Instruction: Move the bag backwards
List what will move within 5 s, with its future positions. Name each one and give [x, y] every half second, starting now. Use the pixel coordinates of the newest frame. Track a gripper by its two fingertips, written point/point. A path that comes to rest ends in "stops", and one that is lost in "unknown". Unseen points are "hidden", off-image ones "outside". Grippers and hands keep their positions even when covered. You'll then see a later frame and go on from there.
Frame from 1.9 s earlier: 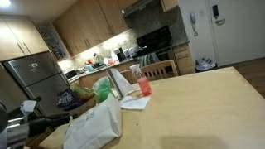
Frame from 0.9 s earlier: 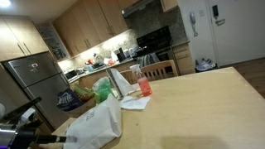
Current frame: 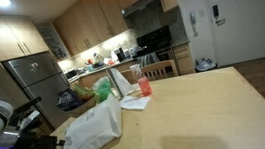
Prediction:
white canvas tote bag: [95, 126] [95, 126] [96, 126] [95, 125] [94, 125] [94, 124] [94, 124] [91, 124] [88, 123] [86, 122] [85, 120]
gripper: [55, 147]/[63, 143] [60, 147]/[70, 140] [68, 145]/[75, 135] [74, 138]/[78, 131] [72, 130]/[73, 128] [72, 126]/[72, 125] [72, 126]/[72, 126] [73, 119]/[73, 119] [68, 110]/[69, 109] [69, 102]/[69, 102] [70, 100]/[70, 100]

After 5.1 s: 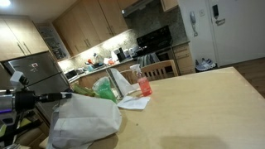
white canvas tote bag: [84, 119] [83, 104] [90, 112] [97, 122] [104, 129] [109, 131] [111, 128] [109, 124] [102, 121] [92, 118] [94, 118]
gripper: [70, 96]/[71, 96] [68, 74]/[69, 74] [76, 76]/[76, 77] [88, 93]/[88, 94] [102, 107]/[102, 108] [116, 112]/[116, 112] [122, 106]/[122, 109] [97, 105]/[100, 111] [91, 107]/[91, 107] [74, 101]/[74, 101] [72, 87]/[73, 87]

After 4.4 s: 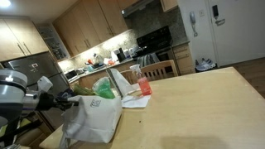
white canvas tote bag: [92, 118] [93, 118] [95, 117] [96, 120] [98, 120] [99, 115] [99, 116] [81, 109] [76, 103] stops
gripper: [77, 104]/[77, 104] [71, 89]/[71, 89] [81, 88]/[83, 90] [81, 103]/[84, 105] [84, 101]/[85, 101] [89, 93]/[89, 93] [88, 94]/[89, 95] [74, 91]/[74, 92] [69, 76]/[70, 76] stops

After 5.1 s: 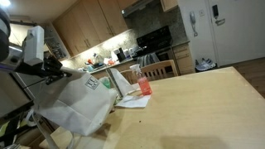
white canvas tote bag: [76, 101] [79, 99] [81, 97] [74, 100] [70, 97] [71, 96] [71, 93] [77, 83] [77, 89] [76, 94] [77, 99]
gripper: [69, 75]/[70, 75] [76, 67]/[76, 68] [76, 67]/[75, 68] [68, 73]/[68, 73] [66, 67]/[66, 68] [67, 70]/[67, 71] [67, 67]/[67, 68] [76, 56]/[76, 56] [80, 55]/[80, 56] [77, 70]/[77, 71] [76, 76]/[76, 77]

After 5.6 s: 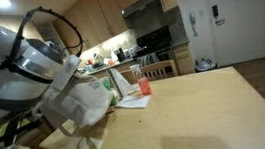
white canvas tote bag: [78, 99] [79, 99] [89, 92] [94, 90] [97, 86] [102, 69] [104, 62] [107, 66] [111, 71] [116, 76] [116, 80]
gripper: [77, 76]/[76, 77] [77, 77]/[77, 77] [85, 69]/[85, 70] [89, 67]/[88, 68] [91, 67]/[90, 67] [94, 47]/[94, 47] [93, 41]/[92, 41] [94, 45]/[93, 45] [106, 53]/[106, 54] [111, 57]/[108, 58] [116, 60]/[108, 62]

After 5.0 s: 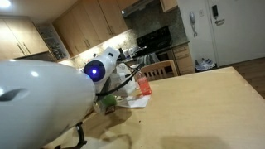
white canvas tote bag: [116, 80] [119, 87] [123, 89] [123, 88] [123, 85] [117, 83] [113, 85] [113, 87] [114, 90] [115, 92] [116, 93]
gripper: [116, 60]/[108, 62] [117, 64]/[112, 65] [117, 66]/[116, 66] [119, 65]/[118, 65] [121, 59]/[121, 59] [111, 60]/[111, 60] [108, 65]/[107, 65] [105, 72]/[105, 72] [106, 73]/[103, 73] [110, 77]/[104, 77] [119, 73]/[110, 75]

